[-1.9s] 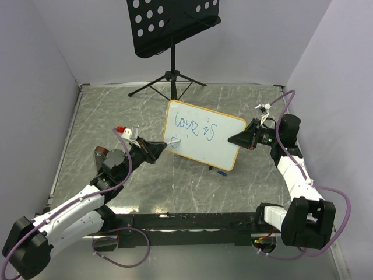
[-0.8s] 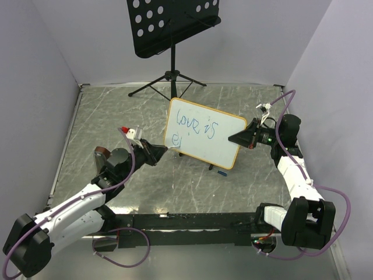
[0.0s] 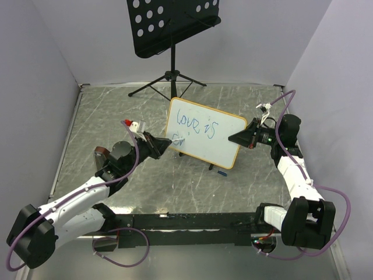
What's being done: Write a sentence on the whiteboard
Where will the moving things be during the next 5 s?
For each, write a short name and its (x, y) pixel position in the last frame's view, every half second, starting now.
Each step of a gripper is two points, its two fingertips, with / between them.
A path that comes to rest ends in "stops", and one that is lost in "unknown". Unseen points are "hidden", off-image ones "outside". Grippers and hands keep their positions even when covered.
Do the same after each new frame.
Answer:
white marker pen: (173, 141) (174, 144) (173, 148) (175, 145) (178, 140) (178, 143) (177, 148) (178, 147) (177, 143) (175, 143) (175, 147)
robot's left gripper: (169, 140)/(170, 140) (169, 143)/(170, 143) (169, 147)/(170, 147) (170, 144)/(171, 144) (175, 135)/(176, 135) (175, 138)/(176, 138) (174, 148)/(175, 148) (174, 146)/(175, 146) (173, 139)/(174, 139) (170, 141)/(171, 142) (171, 145)/(172, 146)

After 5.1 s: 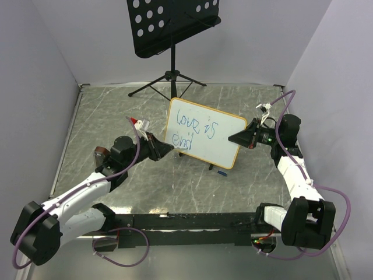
white marker pen: (175, 147) (177, 147) (178, 146) (179, 146) (179, 149) (177, 148) (171, 149) stops
robot's left gripper: (171, 146)/(172, 146) (173, 147)/(174, 147) (175, 142)/(175, 142) (174, 144)/(175, 144) (176, 147)/(176, 148) (174, 146)/(174, 147) (167, 147)/(167, 148) stops

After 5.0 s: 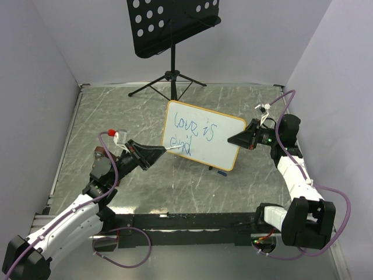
white marker pen: (168, 149) (169, 149) (169, 149) (172, 152) (177, 148) (181, 142) (184, 140) (184, 141) (184, 143) (184, 145) (184, 147)
robot's left gripper: (164, 147)/(164, 148) (165, 148)/(165, 148) (165, 148)/(165, 148) (166, 150)/(167, 150) (173, 148)/(174, 149) (177, 139)/(177, 139) (180, 138)/(181, 138) (180, 139)/(181, 140) (180, 142)/(181, 142) (179, 144)/(180, 144) (179, 145)/(180, 146)

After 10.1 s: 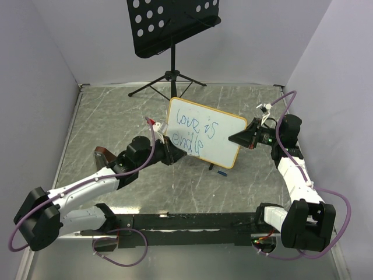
white marker pen: (188, 154) (190, 150) (192, 148) (193, 148) (195, 148) stops
robot's left gripper: (184, 152)/(185, 152) (186, 148)/(187, 148) (187, 146)/(188, 146) (189, 147)/(190, 147) stops

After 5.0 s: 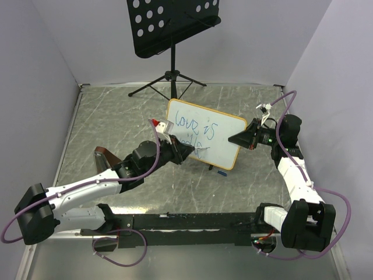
white marker pen: (196, 148) (197, 151) (198, 154) (196, 154) (196, 154) (201, 152) (204, 153) stops
robot's left gripper: (192, 146)/(193, 146) (191, 148)/(192, 148) (194, 152)/(195, 152) (192, 153)/(193, 153) (189, 150)/(190, 150) (196, 150)/(197, 151) (200, 150)/(201, 151) stops

